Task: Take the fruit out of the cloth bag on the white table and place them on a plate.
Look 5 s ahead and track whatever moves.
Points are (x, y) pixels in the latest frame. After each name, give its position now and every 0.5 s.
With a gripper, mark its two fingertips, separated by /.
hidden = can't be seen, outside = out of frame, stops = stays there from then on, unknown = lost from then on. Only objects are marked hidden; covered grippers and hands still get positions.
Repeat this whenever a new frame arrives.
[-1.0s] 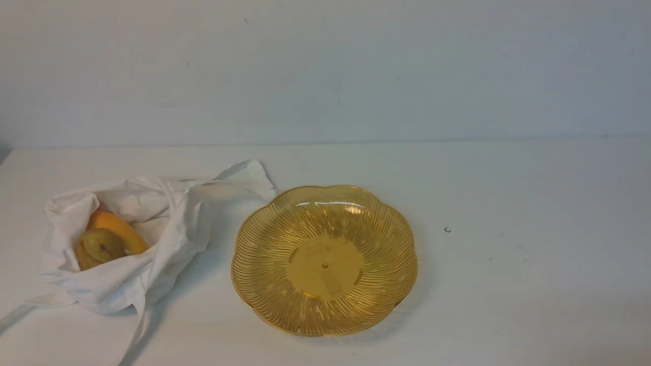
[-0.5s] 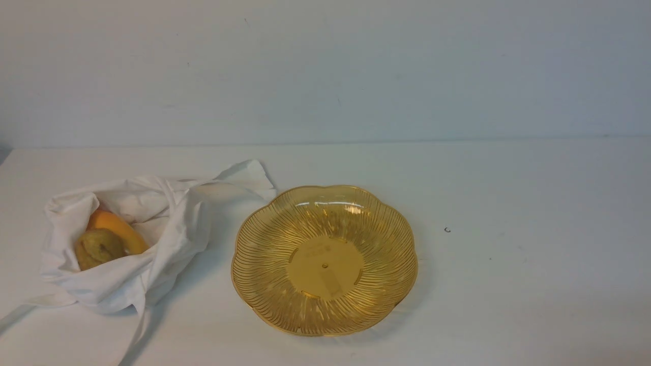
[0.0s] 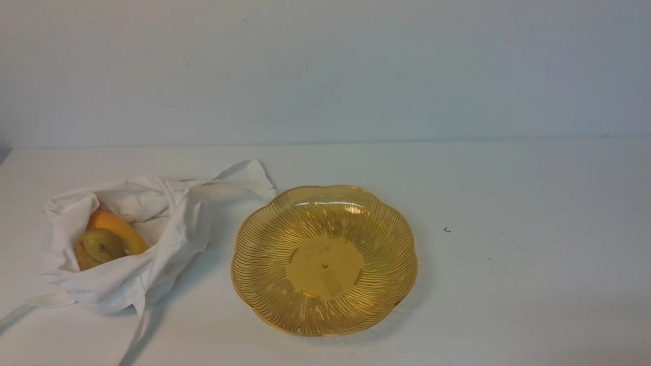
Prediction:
brown kiwi: (100, 250) (100, 250) (100, 250) (100, 250) (100, 250) (100, 250) (99, 251) (95, 230) (92, 208) (275, 226) (301, 272)
robot's left gripper: outside (42, 335)/(42, 335) outside (106, 186)/(106, 186) (96, 201)/(97, 201) (80, 227)/(119, 219) (77, 239)/(119, 234) (79, 246)/(110, 244) (70, 187)/(103, 182) (265, 203)/(293, 204) (284, 252)/(328, 255)

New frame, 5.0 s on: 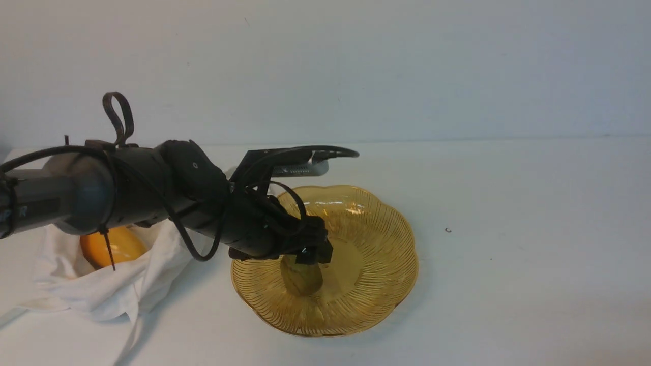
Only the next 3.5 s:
brown kiwi: (301, 272) (314, 255) (313, 257) stops
robot's left gripper: (284, 252)/(328, 255) (245, 171)/(251, 173) (6, 79)/(6, 79) outside (1, 335)/(1, 335) outside stops

